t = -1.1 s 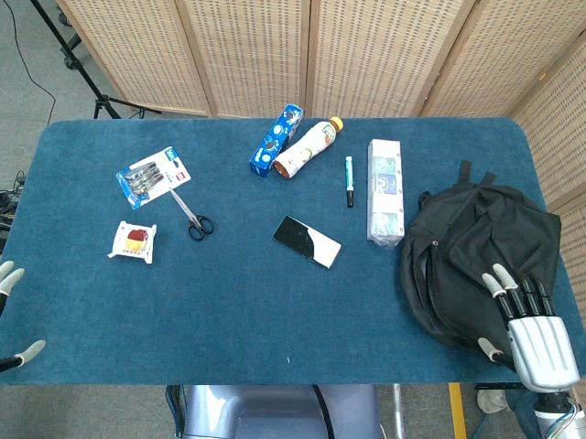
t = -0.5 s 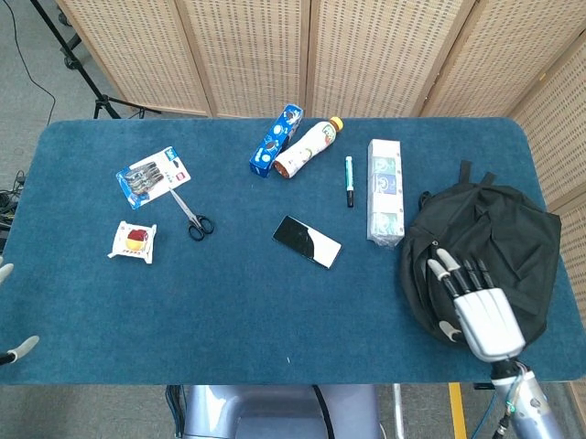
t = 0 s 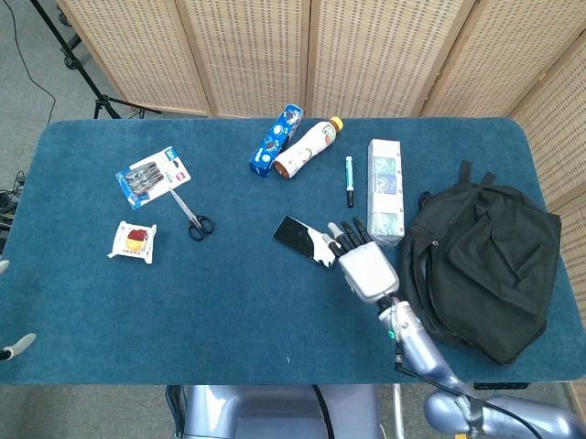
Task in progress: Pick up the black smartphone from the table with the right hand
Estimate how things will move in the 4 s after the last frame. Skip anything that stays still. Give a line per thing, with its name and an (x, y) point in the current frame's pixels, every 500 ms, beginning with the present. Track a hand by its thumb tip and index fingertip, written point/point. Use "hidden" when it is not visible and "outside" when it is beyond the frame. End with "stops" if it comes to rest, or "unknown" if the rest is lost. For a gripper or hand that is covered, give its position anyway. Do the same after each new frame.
black smartphone with light blue back: (307, 241) (307, 241) (307, 241) (307, 241) (306, 239) (311, 230) (313, 237) (326, 230) (326, 230)
right robot hand: (345, 272)/(325, 237) (308, 258)/(290, 233) (304, 256)/(287, 233) (304, 254)/(290, 228) (305, 252)/(291, 228) (309, 241)/(297, 219) (314, 241)/(301, 222) (346, 232)/(338, 197) (347, 234)/(332, 193)

